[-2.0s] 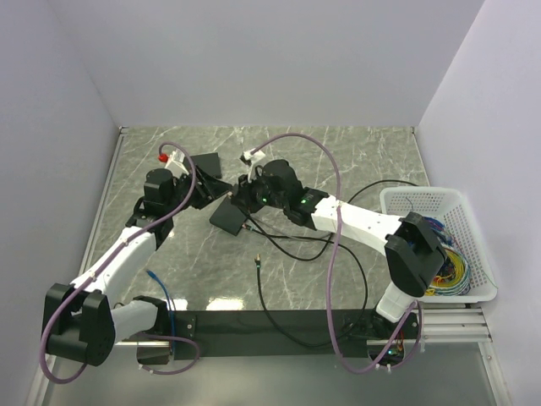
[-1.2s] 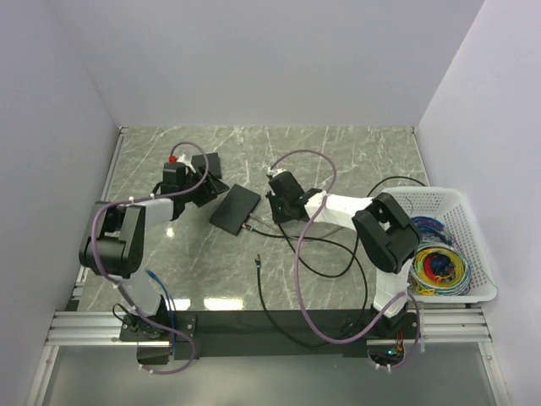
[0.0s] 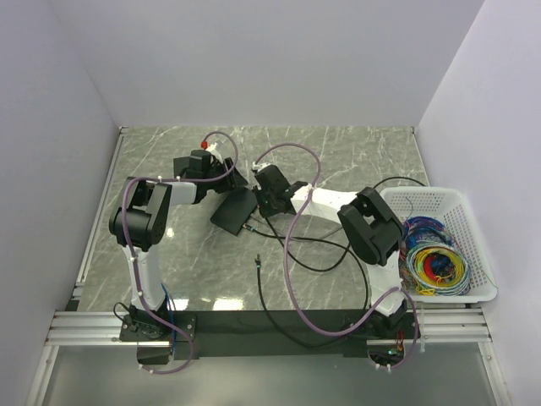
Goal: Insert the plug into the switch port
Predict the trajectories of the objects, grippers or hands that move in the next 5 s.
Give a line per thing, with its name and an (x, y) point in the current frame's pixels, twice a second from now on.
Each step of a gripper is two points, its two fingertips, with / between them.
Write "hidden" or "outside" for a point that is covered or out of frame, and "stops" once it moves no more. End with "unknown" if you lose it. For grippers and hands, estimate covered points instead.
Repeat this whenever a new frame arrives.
black network switch: (235, 210) (236, 210) (239, 213) (239, 213) (238, 213) (235, 212) (232, 215) (230, 217) (229, 218) (228, 217) (224, 213)
robot's left gripper: (237, 186)/(247, 183) (238, 186)/(248, 184) (248, 189)/(257, 190) (247, 189)/(256, 189) (247, 189)/(256, 189) (246, 188)/(255, 188) (241, 192)/(250, 192) (238, 194)/(247, 193) (236, 195)/(244, 193) (235, 194)/(243, 192) (228, 189)/(236, 188)
robot's right gripper: (262, 212)/(264, 212) (261, 213)/(263, 212) (265, 220)/(267, 219) (268, 219)/(269, 218) (266, 220)/(267, 219) (259, 220)/(261, 219) (258, 221)/(259, 220) (256, 222)/(257, 221) (254, 221)/(256, 220) (253, 221)/(254, 220) (246, 215)/(247, 214)

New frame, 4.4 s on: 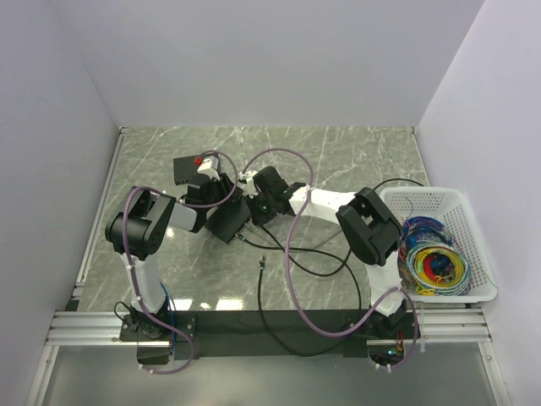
black network switch: (229, 218) (225, 213) (222, 211) (223, 213) (224, 215) (224, 216) (210, 217) (177, 233) (169, 240) stops
black cable with plug: (344, 263) (339, 258) (336, 255) (338, 255) (341, 255) (341, 254) (330, 251) (304, 252) (299, 248) stops
black cable with two plugs: (303, 295) (300, 292) (298, 288) (298, 289) (300, 290) (301, 289) (297, 281) (285, 271) (279, 271) stops
thin grey cable: (320, 245) (315, 239) (313, 236) (313, 237) (315, 239) (315, 239) (308, 232) (291, 226) (286, 227) stops
robot's left gripper: (235, 194)/(243, 192) (229, 190)/(237, 189) (225, 187)/(233, 185) (227, 191)/(238, 188) (214, 194)/(231, 188) (195, 182)/(215, 172) (188, 181)/(209, 171) (178, 180)/(199, 169) (171, 179)/(193, 167) (167, 176)/(189, 164) (173, 178)/(195, 167)
robot's right gripper: (253, 221)/(254, 220) (247, 216)/(248, 215) (241, 212)/(243, 211) (240, 207)/(248, 201) (245, 197)/(255, 192) (243, 214)/(253, 211) (222, 214)/(232, 210) (187, 226)/(196, 222) (183, 232)/(191, 227) (236, 181)/(247, 177) (288, 210)/(300, 208)

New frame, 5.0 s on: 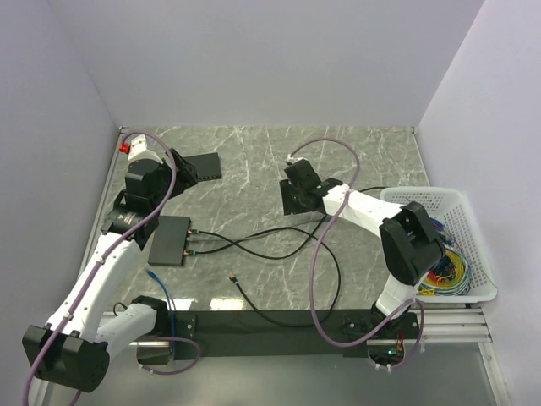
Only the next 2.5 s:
robot's left gripper: (173, 178)/(195, 167) (178, 181)/(200, 170) (177, 182)/(200, 171) (155, 180)/(179, 165) (138, 182)/(165, 167) (128, 183)/(157, 167)
robot's right gripper: (286, 210)/(298, 208) (307, 215)/(318, 215) (298, 208)/(310, 201) (301, 226)/(319, 216) stops

